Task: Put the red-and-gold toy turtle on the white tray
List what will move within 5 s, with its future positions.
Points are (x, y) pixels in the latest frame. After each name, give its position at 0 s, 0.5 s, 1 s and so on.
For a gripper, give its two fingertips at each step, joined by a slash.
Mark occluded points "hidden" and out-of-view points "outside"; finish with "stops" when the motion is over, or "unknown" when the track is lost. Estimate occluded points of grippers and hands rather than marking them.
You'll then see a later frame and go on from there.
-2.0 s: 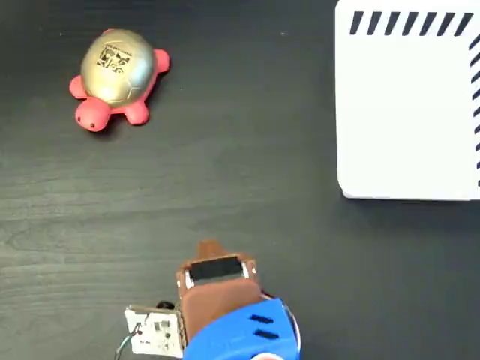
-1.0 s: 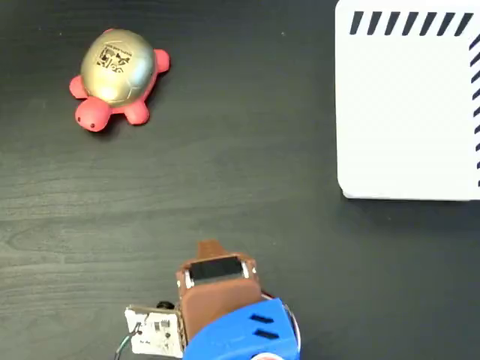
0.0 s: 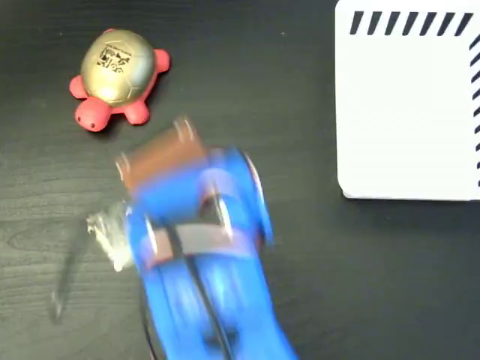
red-and-gold toy turtle: (119, 78) hidden (119, 78) (119, 78) (119, 78) (120, 78) (124, 79) (125, 69) (131, 57) (170, 36) (299, 18)
brown robot gripper: (163, 163)/(173, 158) (126, 93)/(143, 88) (102, 67)/(148, 71) (73, 62)/(152, 77) (65, 52)/(151, 84) (72, 49)/(152, 87) (96, 60)/(151, 87) (98, 49)/(154, 76) (106, 36)/(161, 64) (159, 12)/(196, 51) (300, 0)/(317, 41)

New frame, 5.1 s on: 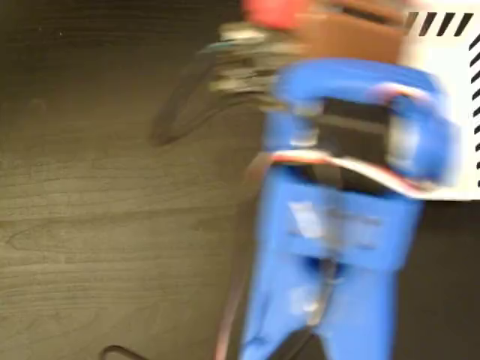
red-and-gold toy turtle: (327, 16) (441, 50) (426, 83) (420, 91) (422, 90) (422, 93) (424, 92) (426, 92) stops
brown robot gripper: (329, 0)/(343, 40) (439, 20)/(446, 78) (423, 54)/(433, 113) (419, 63)/(429, 121) (421, 59)/(431, 120) (423, 46)/(431, 124) (429, 43)/(436, 123) (434, 41)/(441, 121) (412, 23)/(419, 86) (248, 5)/(260, 19) (174, 108)/(186, 108)

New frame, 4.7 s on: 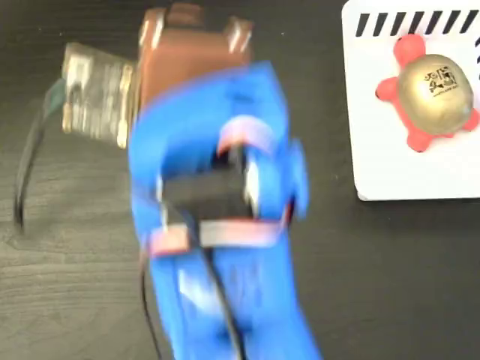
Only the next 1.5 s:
brown robot gripper: (179, 7)/(193, 9) (171, 159)/(183, 156) (187, 205)/(197, 204) (203, 242)/(212, 241)

